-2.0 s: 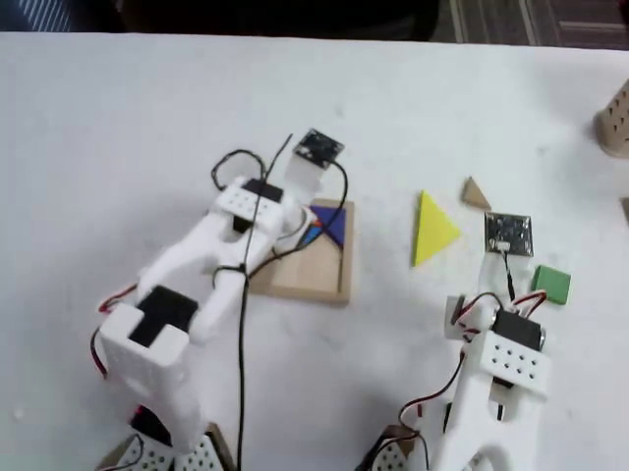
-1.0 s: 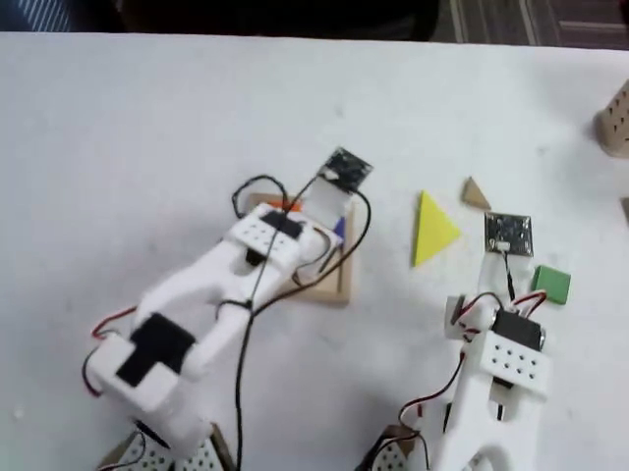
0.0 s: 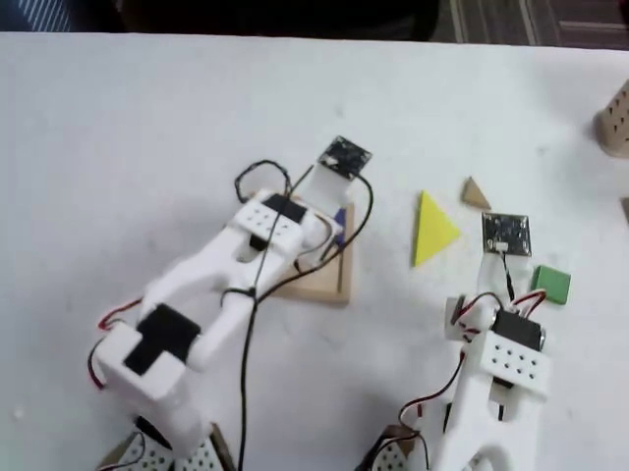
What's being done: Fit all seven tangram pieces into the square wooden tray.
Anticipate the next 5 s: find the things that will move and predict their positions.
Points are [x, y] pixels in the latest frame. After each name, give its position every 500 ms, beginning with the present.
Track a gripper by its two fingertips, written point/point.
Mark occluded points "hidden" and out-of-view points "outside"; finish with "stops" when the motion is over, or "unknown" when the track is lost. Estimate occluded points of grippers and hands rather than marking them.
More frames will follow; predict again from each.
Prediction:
green square piece: [551, 285] [551, 285] [551, 285] [551, 285] hidden hidden hidden hidden hidden [547, 278] [510, 254]
left gripper: [302, 231]/[313, 238] [280, 230]/[292, 236] [278, 226]/[290, 233] [276, 227]/[288, 234] [256, 232]/[268, 238] [249, 236]/[262, 242] [252, 238]/[265, 245] [255, 241]/[268, 248] [255, 241]/[268, 248] [254, 241]/[267, 247] [233, 235]/[247, 240]
right gripper: [458, 316]/[505, 320] [458, 316]/[505, 320] [458, 316]/[505, 320] [458, 316]/[505, 320] [500, 294]/[547, 305] [519, 283]/[565, 298] [523, 281]/[567, 295] [526, 279]/[569, 292] [532, 279]/[569, 291] [532, 273]/[566, 285] [494, 250]/[529, 258]

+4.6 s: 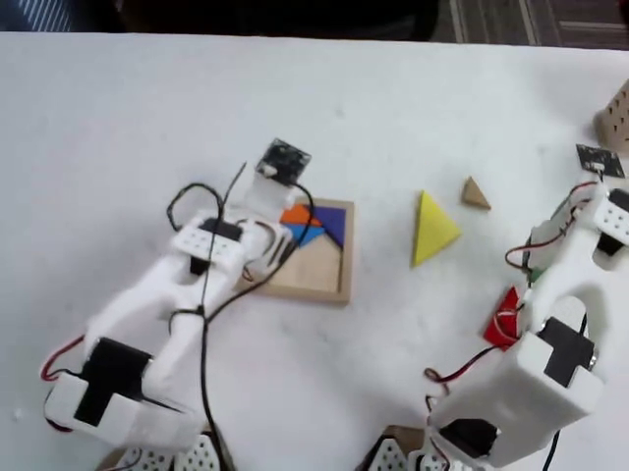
green square piece: [547, 278] [501, 248] hidden hidden hidden hidden hidden [320, 248] hidden hidden [317, 245]
small blue triangle piece: [303, 233] [303, 233] [303, 233] [303, 233] [302, 232] [300, 230] [300, 230] [298, 230] [298, 230] [297, 231] [288, 231]
left gripper: [254, 240]/[266, 247] [228, 234]/[242, 238] [177, 231]/[192, 233] [157, 231]/[172, 231] stops
right gripper: [532, 271]/[565, 284] [485, 244]/[520, 251] [374, 250]/[406, 236] [316, 259]/[344, 237] [311, 269]/[338, 247] [309, 259]/[336, 237] [309, 259]/[336, 237] [314, 258]/[340, 238] [315, 273]/[340, 254] [318, 280]/[343, 263] [320, 264]/[347, 250]

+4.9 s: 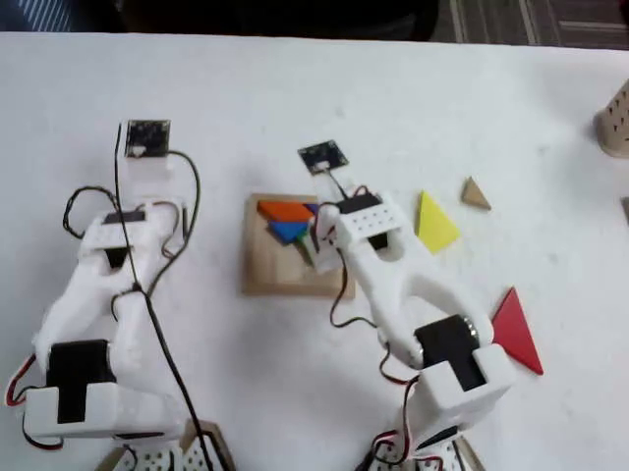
small blue triangle piece: [288, 231] [288, 231] [287, 231] hidden hidden hidden hidden hidden hidden hidden [301, 231]
right gripper: [322, 266]/[348, 252] [311, 255]/[346, 242] [302, 254]/[339, 238] [293, 256]/[329, 238] [283, 258]/[319, 238] [273, 260]/[309, 238] [274, 255]/[309, 235] [282, 250]/[318, 231] [295, 248]/[332, 231] [307, 248]/[345, 233] [320, 249]/[359, 236]

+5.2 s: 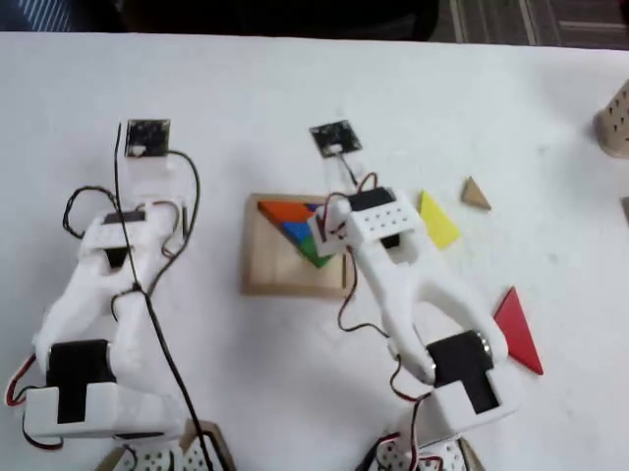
left gripper: [157, 231]/[172, 231] [165, 241]/[180, 242] [174, 251]/[188, 253] stops
right gripper: [325, 249]/[365, 236] [377, 253]/[420, 248] [429, 257]/[474, 260] [453, 251]/[499, 258] [458, 239]/[503, 245] [463, 226]/[506, 233] [457, 231]/[499, 236] [453, 222]/[495, 227] [453, 204]/[494, 211] [454, 191]/[494, 200] [449, 199]/[488, 207]

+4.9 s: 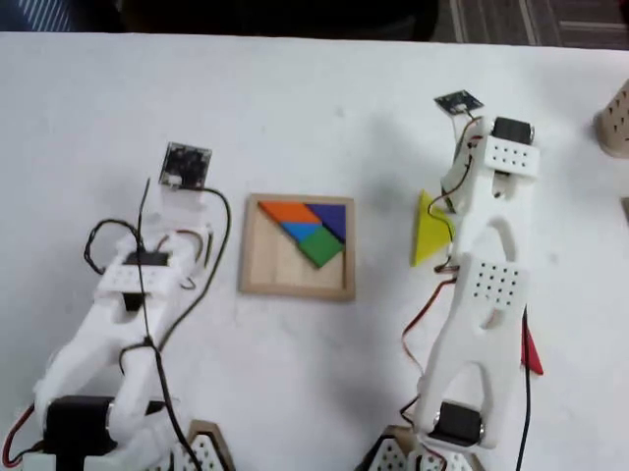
right gripper: [448, 199]/[487, 207] [452, 197]/[489, 205] [458, 197]/[488, 204] [463, 196]/[489, 203] [468, 192]/[494, 199] [476, 195]/[502, 202] [443, 217]/[469, 219] [383, 250]/[407, 243] [328, 278]/[351, 263] [347, 272]/[372, 259] [374, 263]/[401, 254]

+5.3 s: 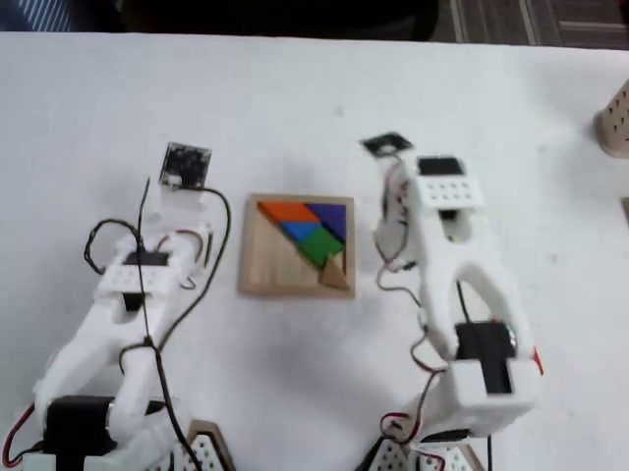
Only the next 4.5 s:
left gripper: [178, 252]/[193, 255] [246, 275]/[258, 284] [332, 309]/[340, 321] [324, 298]/[333, 309] [327, 281]/[336, 291] [326, 268]/[335, 278] [298, 273]/[309, 282] [289, 270]/[300, 279] [303, 282]/[313, 291] [306, 281]/[316, 290]
right gripper: [390, 258]/[419, 251] [431, 310]/[462, 313] [440, 315]/[471, 320] stops

